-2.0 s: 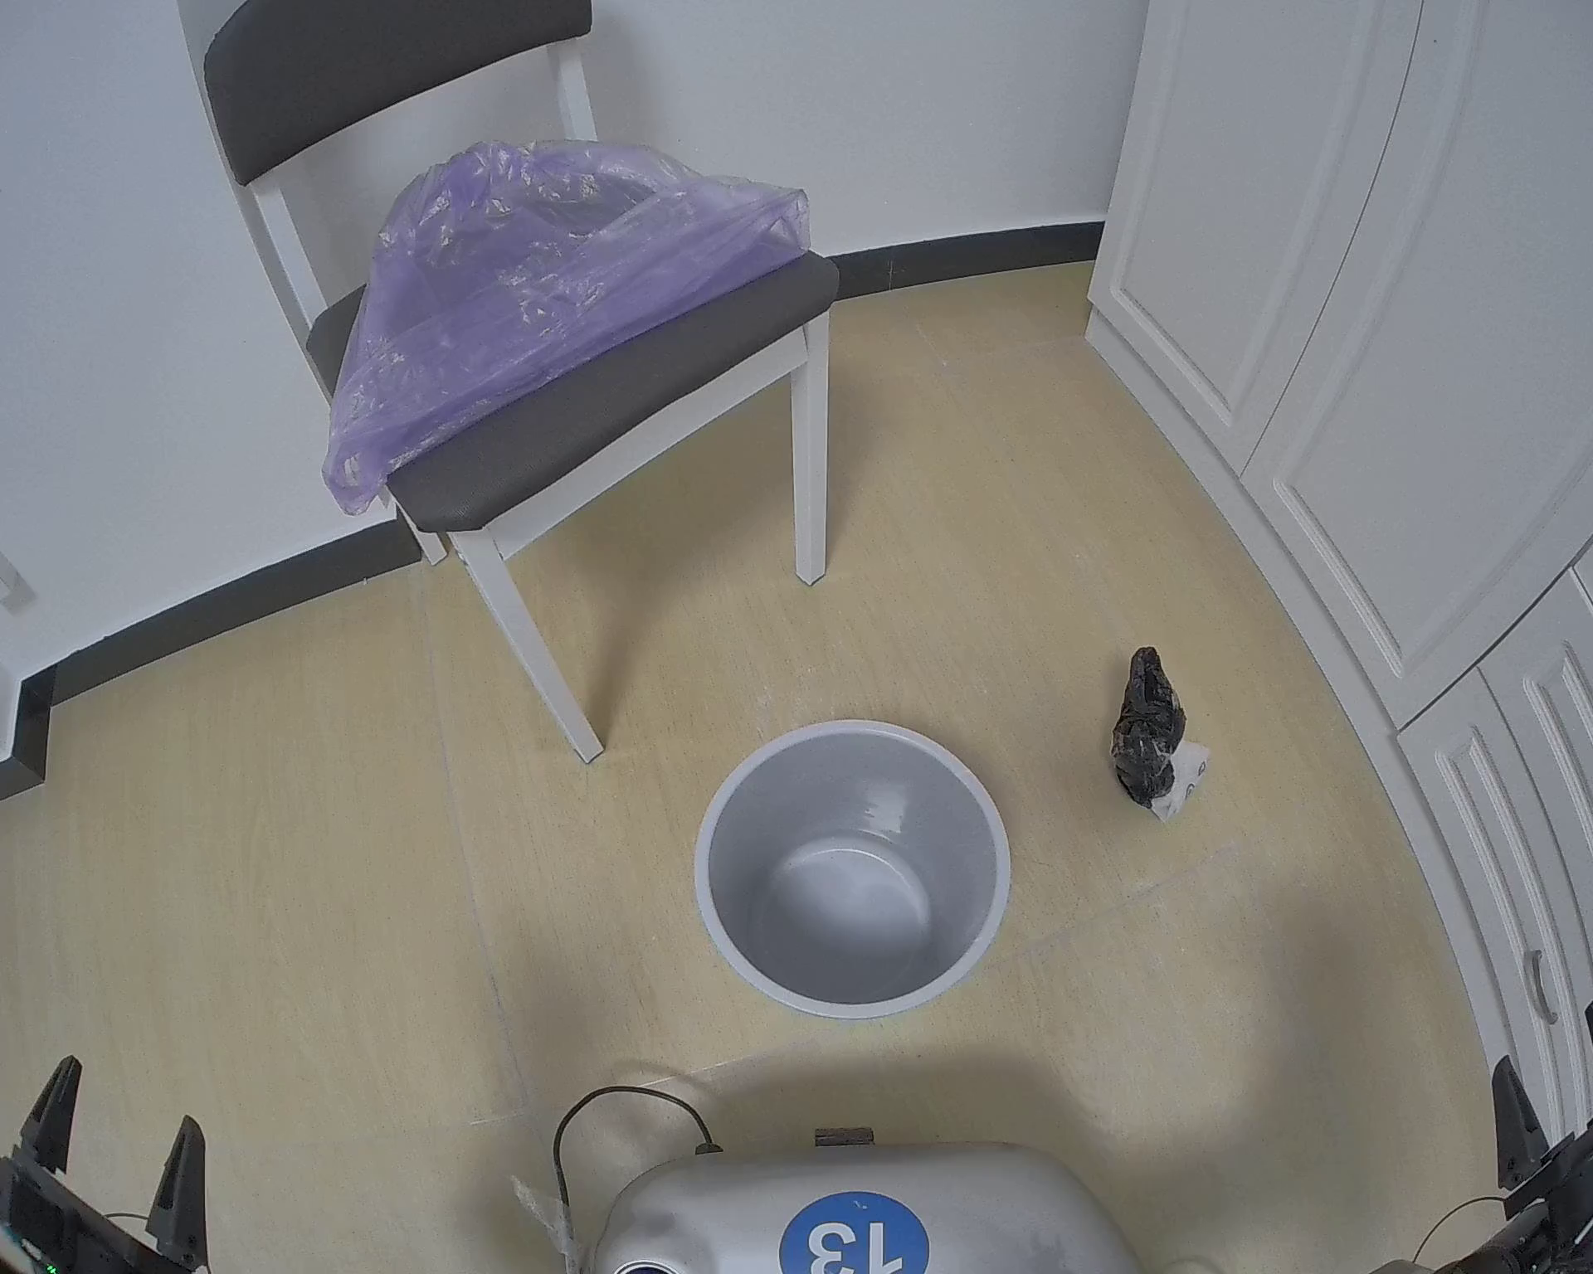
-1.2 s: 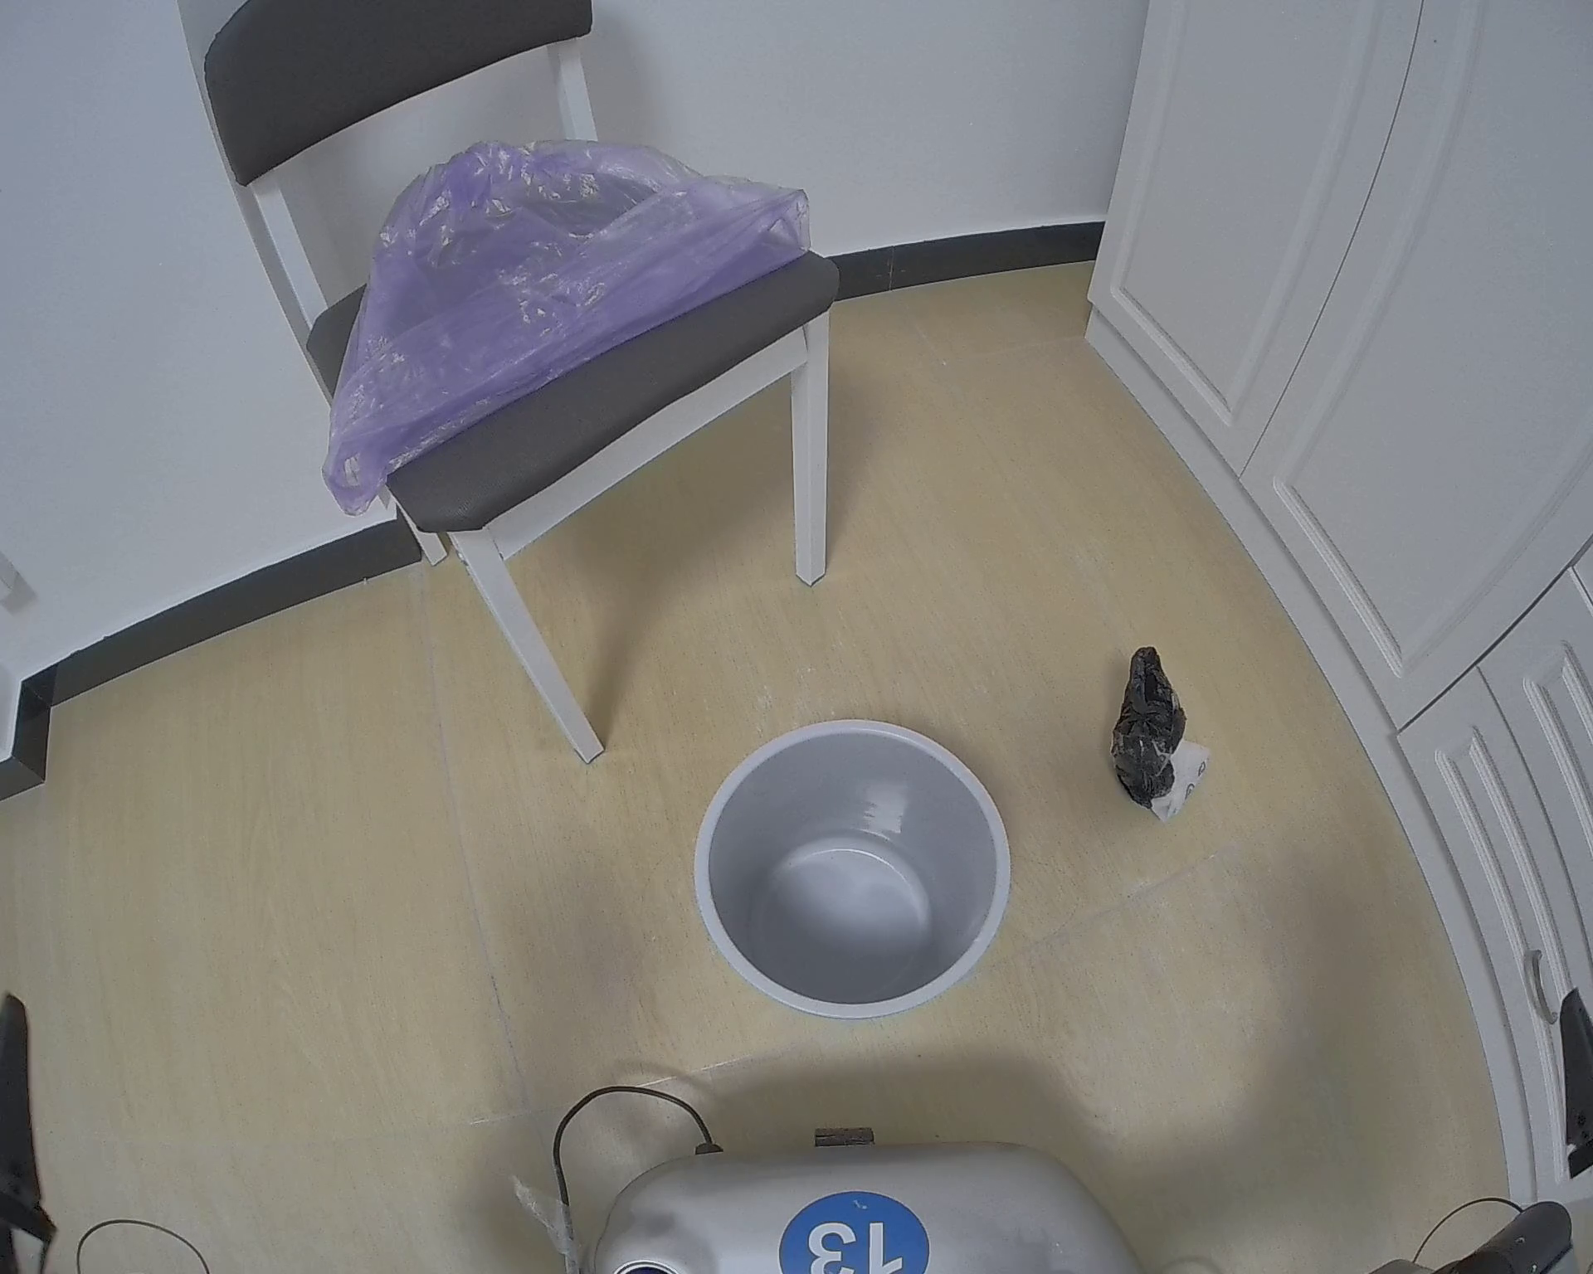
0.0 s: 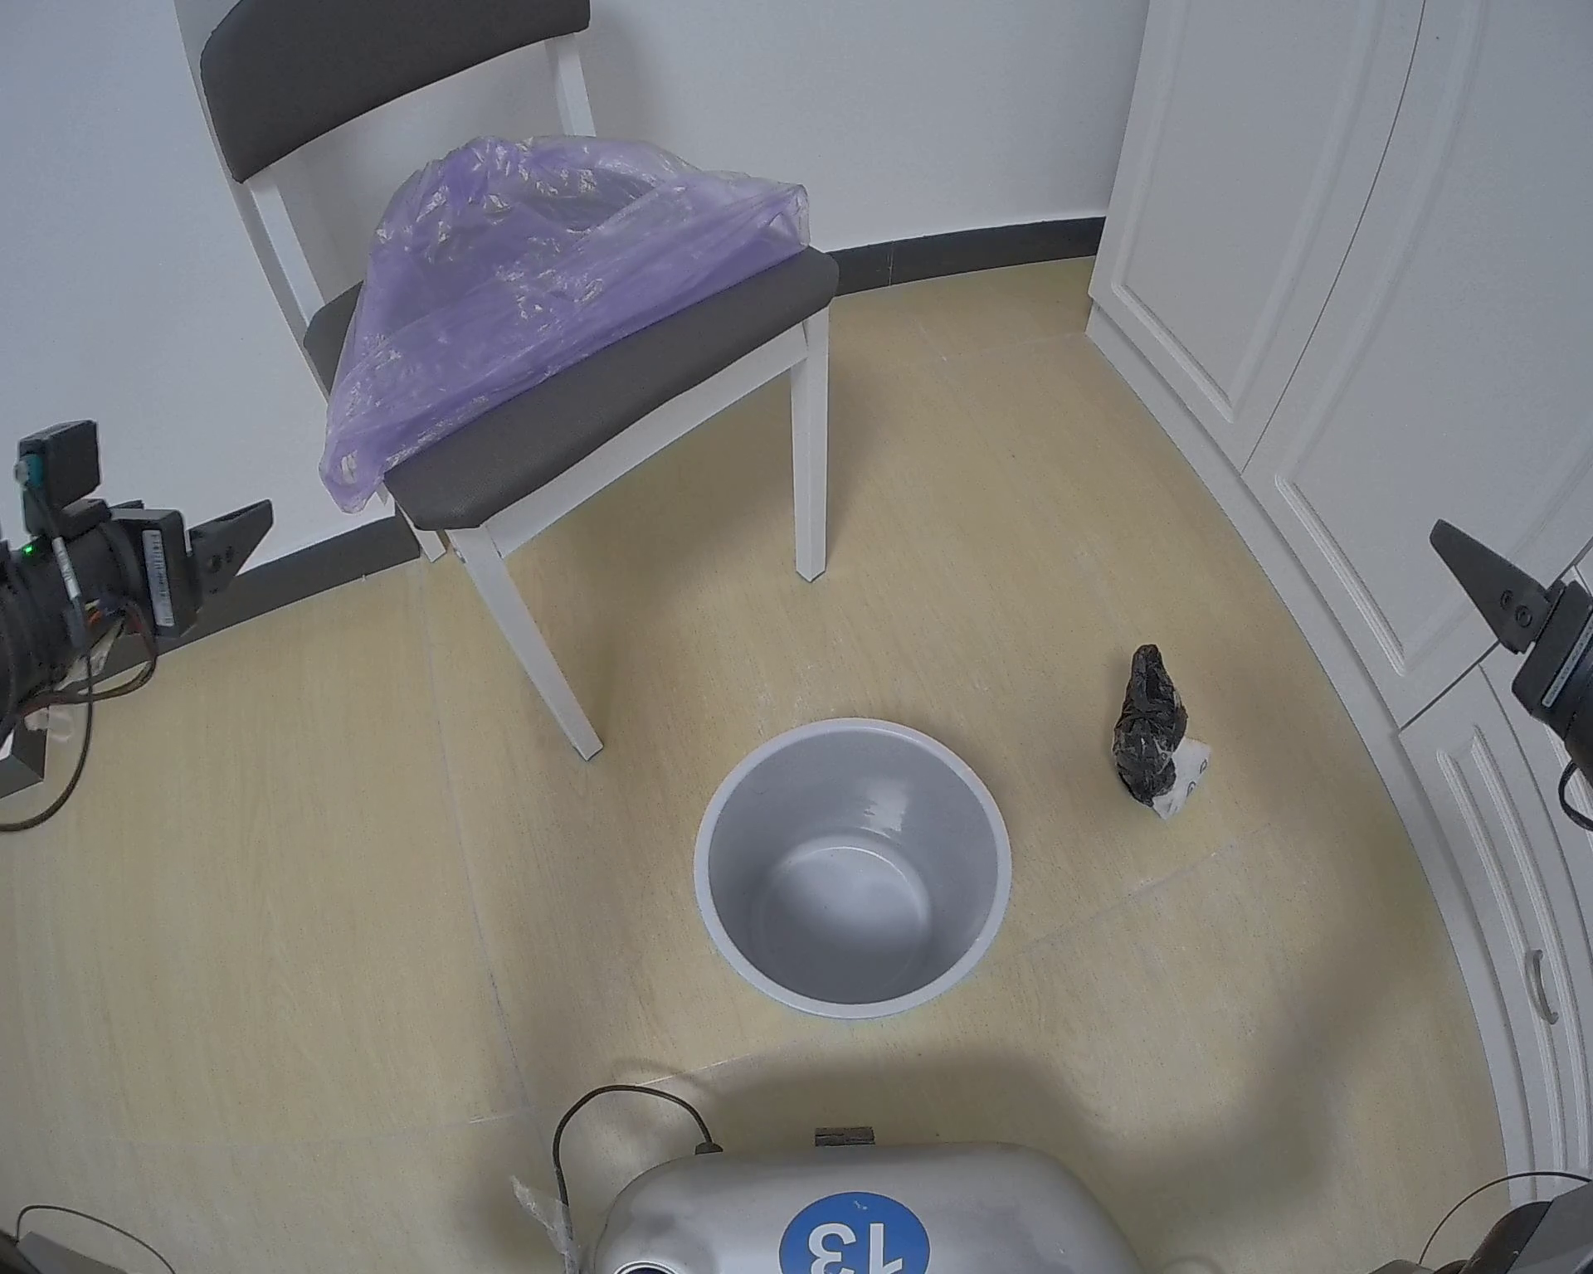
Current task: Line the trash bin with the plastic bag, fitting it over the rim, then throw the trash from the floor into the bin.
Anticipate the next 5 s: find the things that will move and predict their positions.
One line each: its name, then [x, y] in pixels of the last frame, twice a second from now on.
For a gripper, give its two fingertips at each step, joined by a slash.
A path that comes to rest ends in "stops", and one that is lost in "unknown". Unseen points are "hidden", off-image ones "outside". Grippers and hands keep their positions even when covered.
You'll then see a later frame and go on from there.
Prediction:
purple plastic bag: [530, 289] [530, 289] [530, 289] [530, 289] [530, 288] [530, 285] [535, 280] [543, 275] [551, 270] [563, 275] [575, 282]
robot's left gripper: [160, 512]/[282, 520] [246, 516]/[371, 536] [265, 529]/[388, 551] [295, 505]/[417, 529] [248, 475]/[363, 490] [250, 466]/[363, 479] [272, 466]/[363, 476] [331, 459]/[336, 460] [349, 378]/[355, 379] [389, 271]/[396, 271] [471, 144]/[480, 144]
robot's right gripper: [1439, 534]/[1512, 597] [1413, 552]/[1493, 613] [1385, 565]/[1478, 608] [1376, 580]/[1470, 616] [1378, 572]/[1471, 611] [1378, 568]/[1471, 607] [1381, 571]/[1474, 609] [1376, 607]/[1473, 629] [1369, 635]/[1465, 644] [1344, 626]/[1435, 621] [1253, 643]/[1360, 636]

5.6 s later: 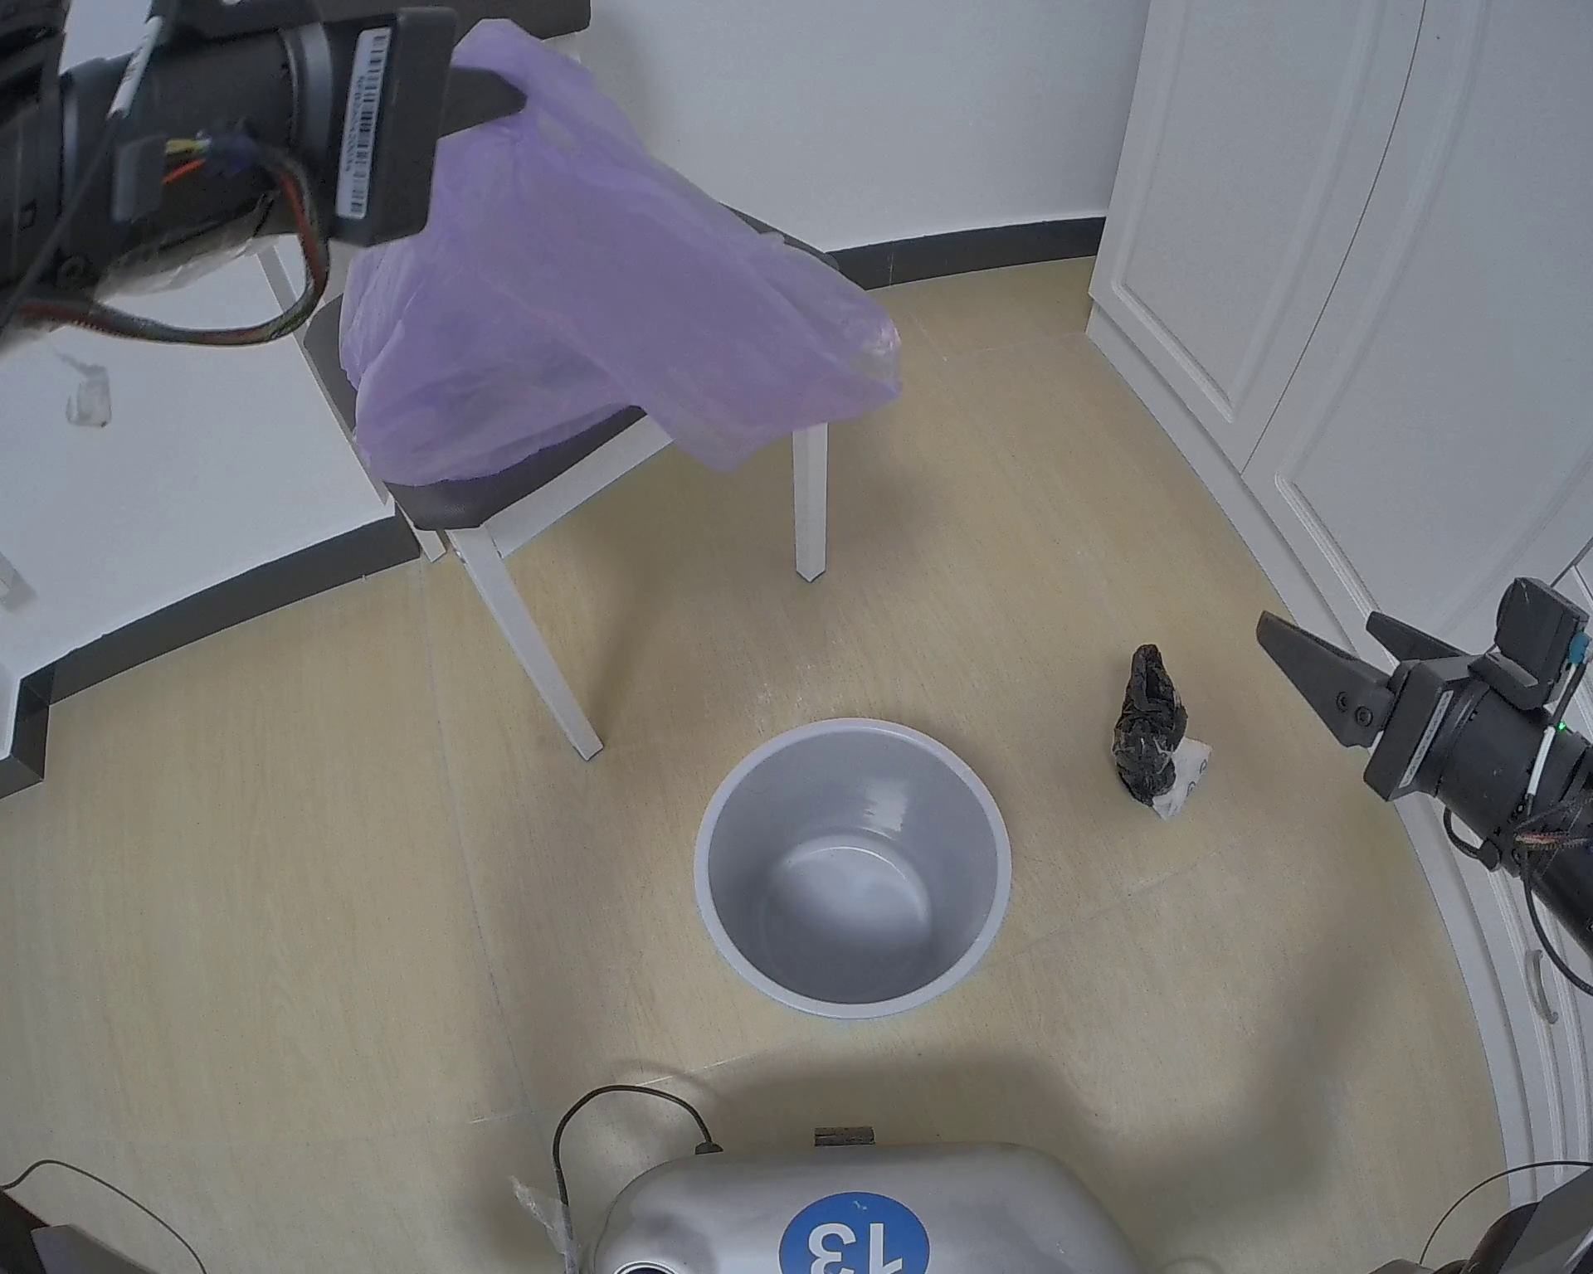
purple plastic bag: [590, 291] [684, 342] [799, 401] [849, 406] [795, 383] [775, 363] [799, 367] [796, 386] [780, 396] [774, 381] [792, 382]
robot's left gripper: [531, 76]/[542, 77] outside outside outside outside outside outside outside outside outside outside
robot's right gripper: [1275, 620]/[1377, 623] [1247, 641]/[1349, 653] [1254, 592]/[1340, 629] [1317, 541]/[1389, 588] [1275, 630]/[1346, 664] [1206, 680]/[1282, 713] [1221, 618]/[1286, 678] [1198, 654]/[1236, 725] [1147, 722]/[1191, 780] [1101, 736]/[1155, 786] [1125, 764]/[1129, 768]

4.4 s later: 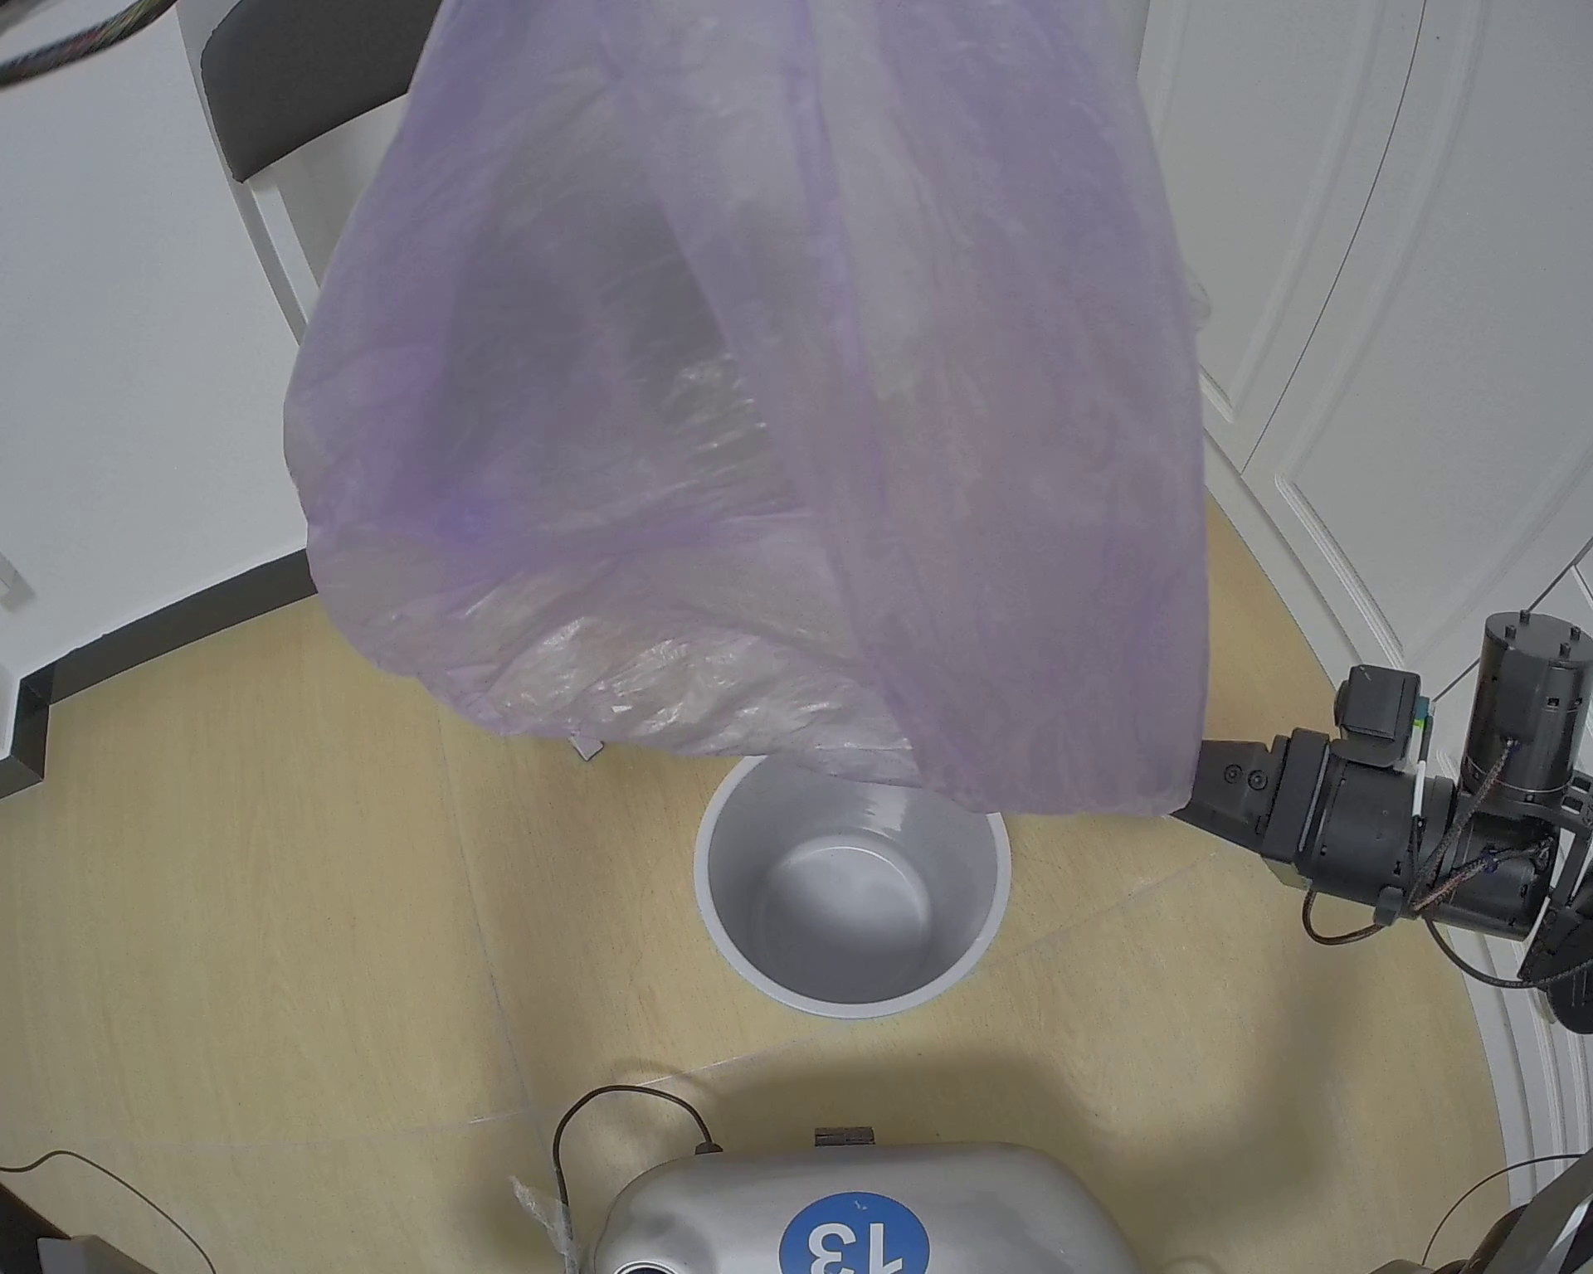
purple plastic bag: [772, 386] [784, 363] [825, 455] [866, 547] [901, 704] [941, 796] [958, 888] [973, 943] [932, 917] [898, 888] [901, 862]
robot's left gripper: outside outside outside [647, 216]/[660, 219] [609, 394]/[621, 396] [566, 557]/[576, 560] [526, 738]/[535, 742] [594, 786]/[602, 791] [655, 750]/[664, 755] [703, 709]/[712, 712] [745, 691]/[754, 695]
robot's right gripper: [1109, 749]/[1163, 799] [1117, 758]/[1134, 772] [1165, 761]/[1168, 763] [1245, 814]/[1249, 816] [1313, 838]/[1317, 838] [1382, 869]/[1385, 869] [1421, 947]/[1424, 945] [1375, 927]/[1379, 924] [1252, 883]/[1257, 880] [1136, 830]/[1142, 827] [1141, 826]/[1147, 823]

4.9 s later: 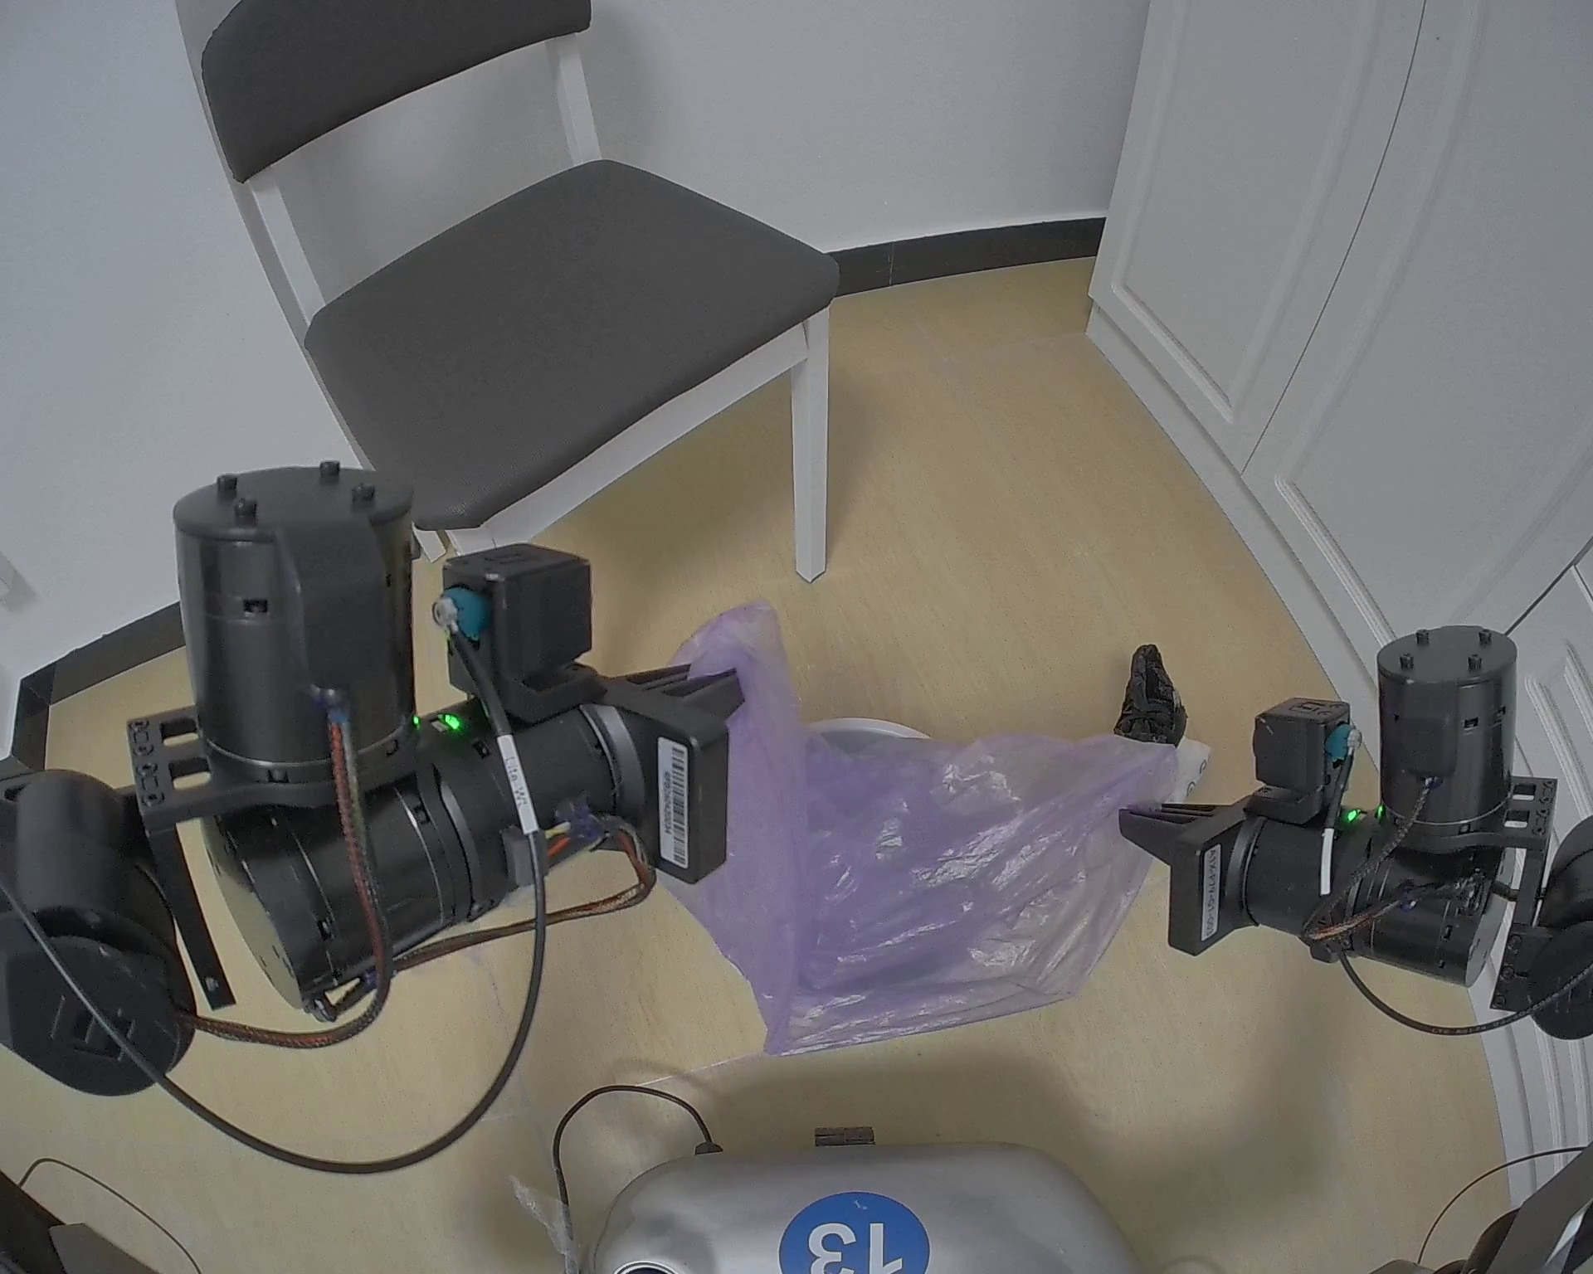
purple plastic bag: [896, 858] [919, 876] [894, 876] [869, 876] [842, 876] [850, 888] [864, 909] [871, 916] [874, 926] stops
robot's left gripper: [740, 691]/[749, 695] [756, 699]/[764, 702] [723, 671]/[730, 672] [698, 699]/[704, 699] [670, 736]/[677, 736] [675, 766]/[682, 767] [646, 854]/[652, 856] [675, 834]/[682, 835] [702, 811]/[709, 812] [658, 835]/[664, 836] [648, 839]/[654, 840]
robot's right gripper: [1132, 822]/[1137, 819] [1164, 853]/[1170, 850] [1146, 860]/[1151, 857] [1081, 848]/[1086, 846] [1019, 847]/[1024, 845] [1038, 856]/[1043, 854] [1104, 918]/[1109, 916] [1079, 907]/[1084, 905] [1062, 912]/[1067, 910] [1084, 939]/[1088, 937] [1080, 956]/[1085, 954]

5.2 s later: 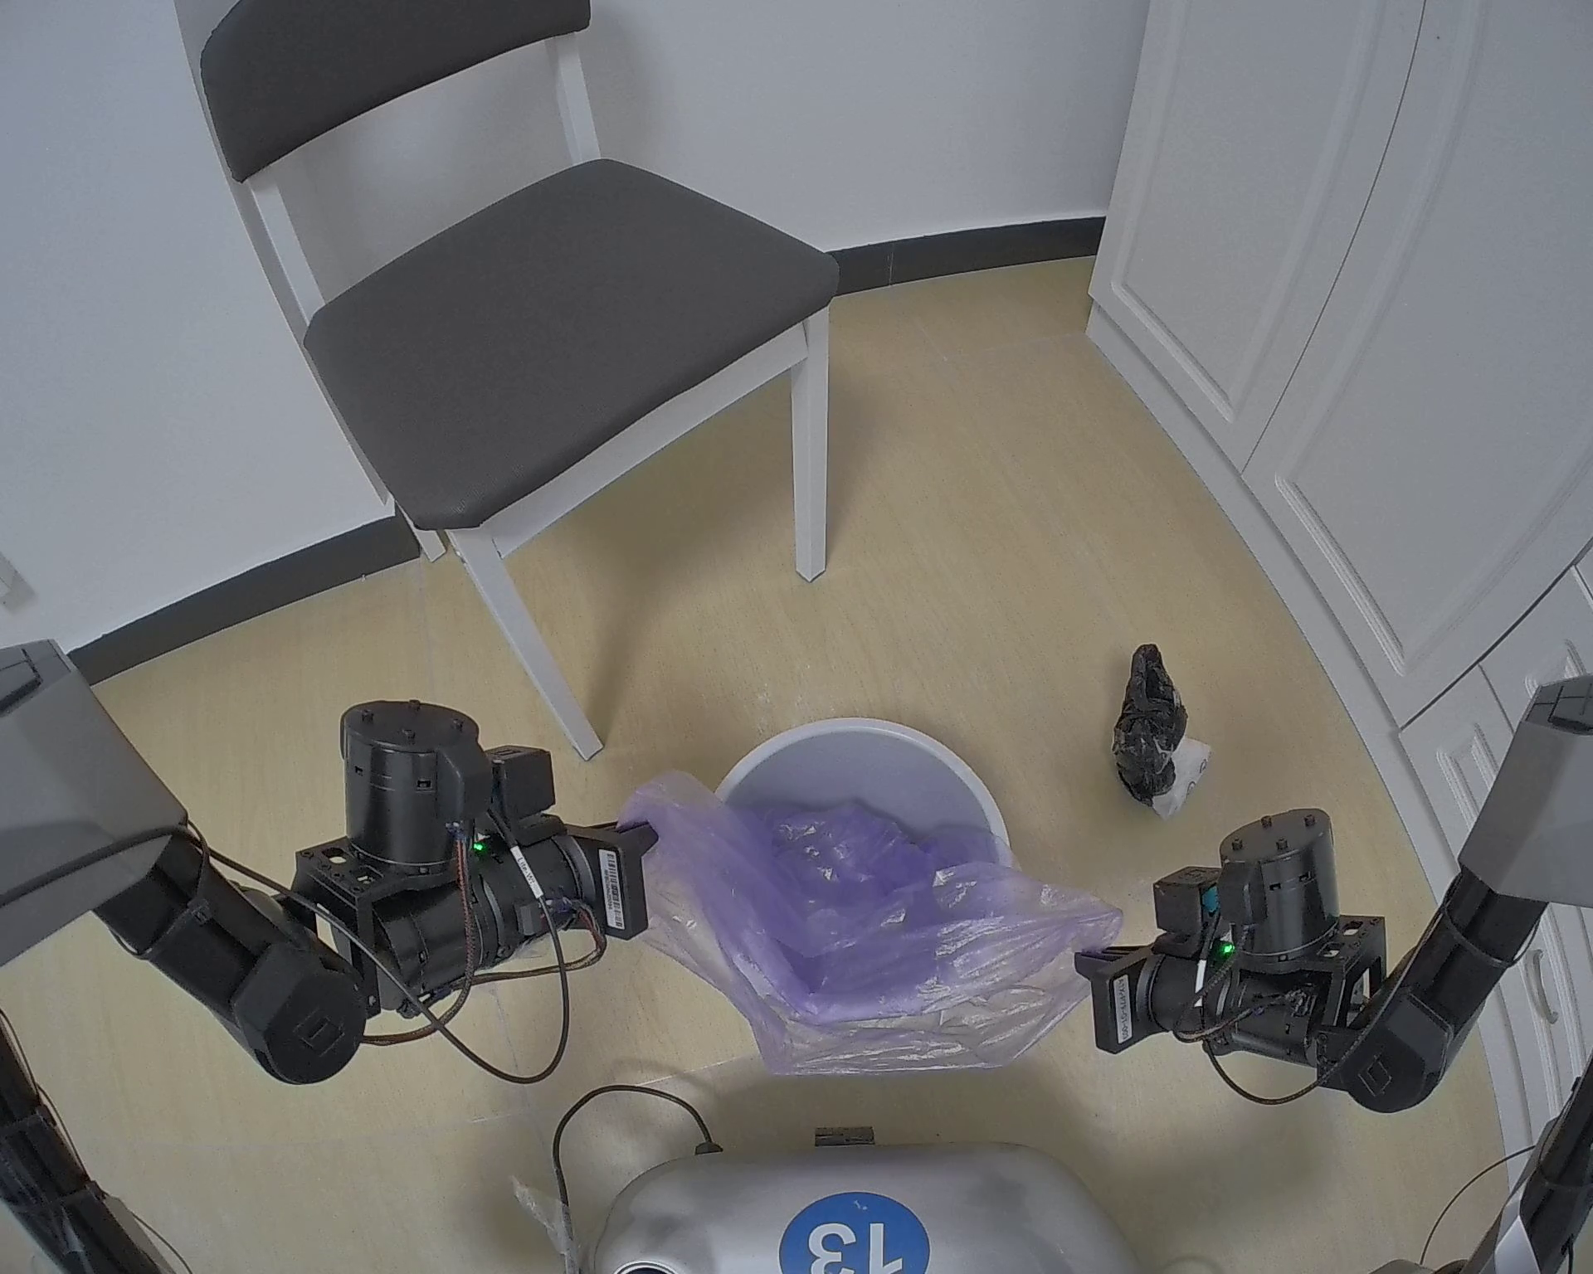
robot's left gripper: [650, 835]/[656, 836] [648, 841]/[654, 842] [652, 848]/[658, 849] [654, 819]/[661, 821] [683, 843]/[689, 844] [678, 835]/[684, 837] [686, 854]/[692, 855] [658, 839]/[664, 841] [631, 845]/[637, 847] stops
robot's right gripper: [1080, 962]/[1085, 959] [1084, 974]/[1089, 971] [1084, 970]/[1089, 967] [1119, 961]/[1123, 960] [1119, 989]/[1124, 987] [1110, 984]/[1115, 982] [1110, 986]/[1114, 984] [1105, 974]/[1110, 972] [1120, 963]/[1125, 961] [1108, 982]/[1114, 979] [1073, 1018]/[1173, 965]

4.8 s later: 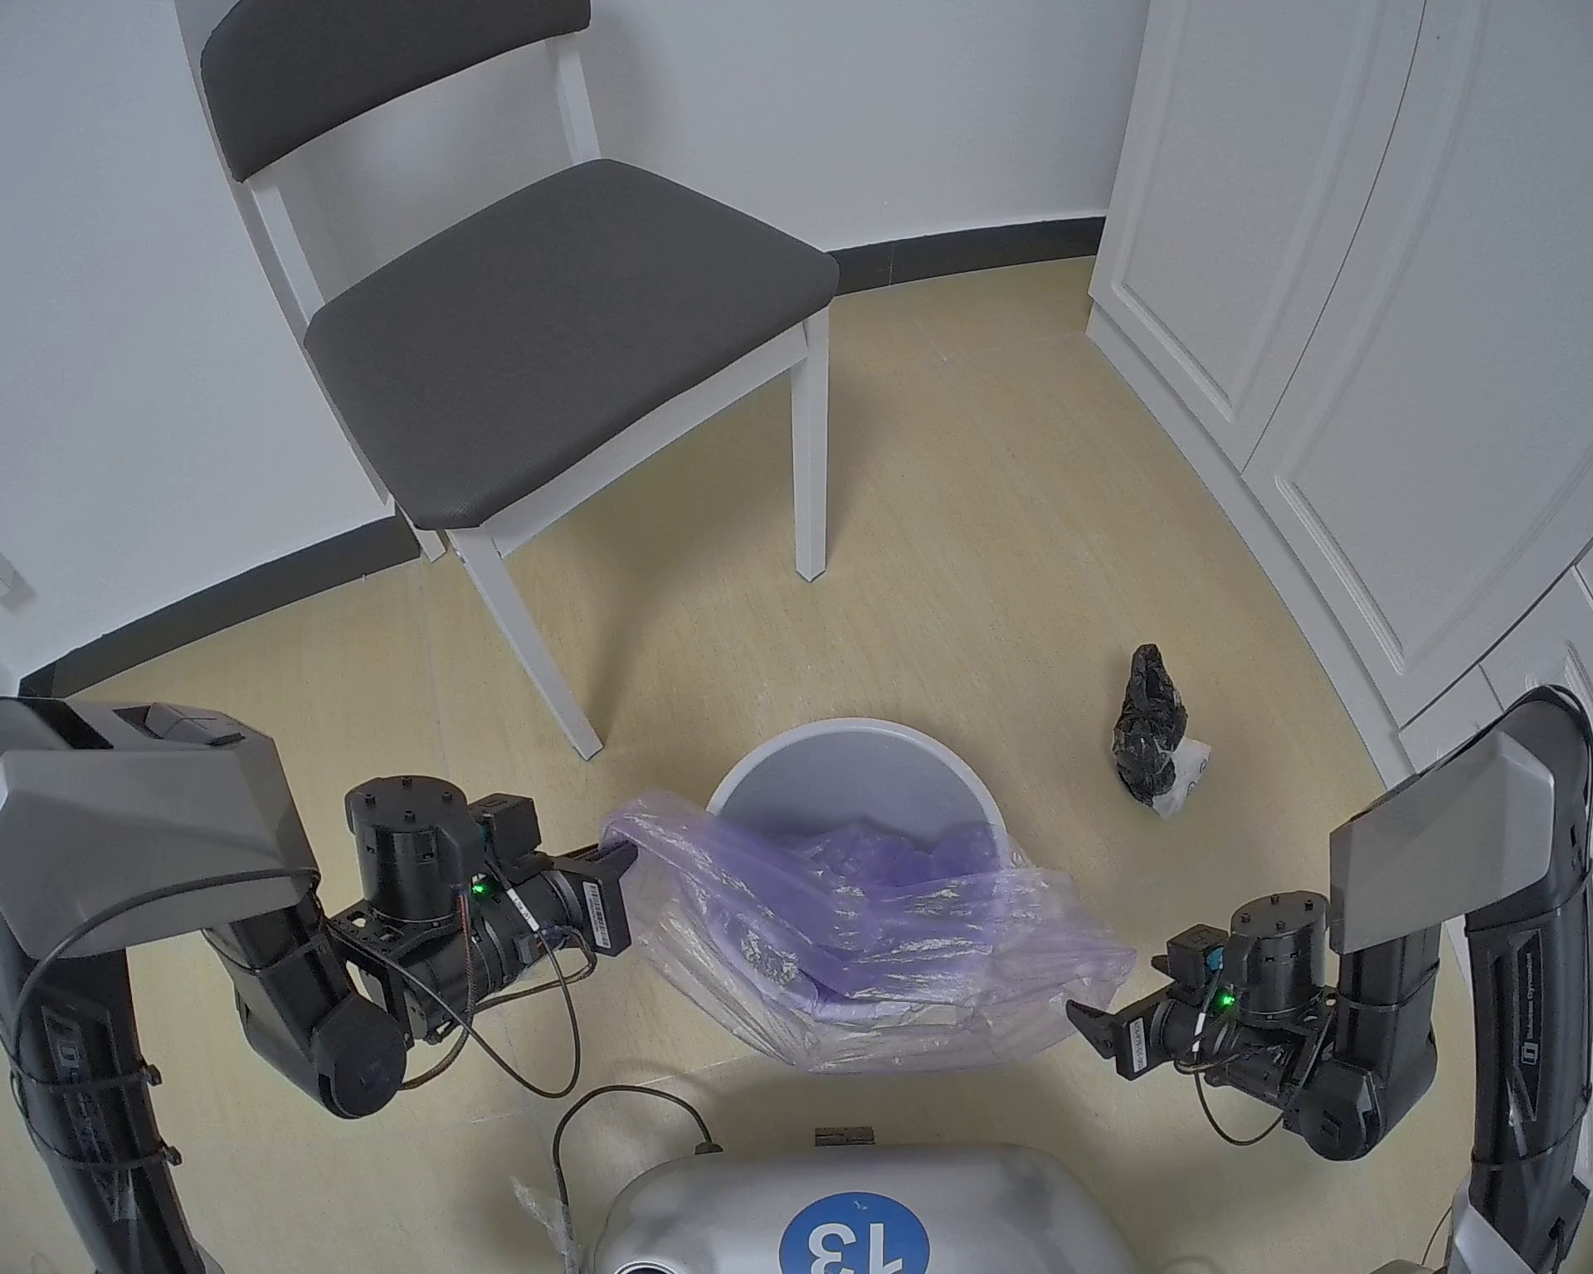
robot's right gripper: [1071, 1009]/[1160, 965] [1069, 1006]/[1172, 947] [1071, 998]/[1177, 931] [1048, 964]/[1158, 892] [887, 881]/[1006, 800] [807, 968]/[914, 873] [803, 978]/[905, 883] [815, 960]/[927, 881] [842, 922]/[954, 839] [823, 934]/[931, 841] [807, 944]/[913, 847]

